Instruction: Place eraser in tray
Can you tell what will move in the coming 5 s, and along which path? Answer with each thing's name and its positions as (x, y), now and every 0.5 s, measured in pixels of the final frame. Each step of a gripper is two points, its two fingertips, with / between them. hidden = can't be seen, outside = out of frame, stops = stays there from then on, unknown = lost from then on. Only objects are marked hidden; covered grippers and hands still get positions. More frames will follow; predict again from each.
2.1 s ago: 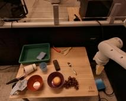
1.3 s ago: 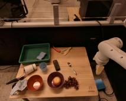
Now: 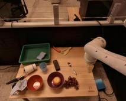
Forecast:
robot's right gripper: (90, 71)/(86, 57) (84, 70)/(79, 57) (81, 68)/(75, 56) (77, 66)/(71, 54) (72, 64)/(67, 52) (70, 62)/(64, 50) (67, 61)/(62, 50) (66, 61)/(61, 51) (65, 62)/(60, 52) (64, 64)/(58, 54) (62, 66)/(51, 60)

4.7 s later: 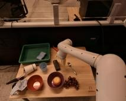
black rectangular eraser: (56, 65) (56, 65) (56, 65) (57, 65) (57, 66) (57, 63) (55, 57) (45, 54) (34, 55) (29, 55) (28, 56)
robot's right gripper: (63, 65)/(55, 56) (61, 66)/(49, 63) (61, 66)/(49, 64) (60, 66)/(52, 64) (58, 67)/(54, 66) (59, 66)/(55, 65) (56, 58)/(55, 58) (45, 54)/(44, 53) (33, 57)/(32, 57) (28, 55)/(27, 55) (28, 56)/(25, 54)

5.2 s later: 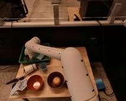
black rectangular eraser: (28, 56) (28, 56) (30, 57) (33, 57) stops
robot's right gripper: (29, 57)/(23, 54) (31, 59)/(21, 52) (33, 59)/(22, 52) (39, 59)/(27, 52) stops

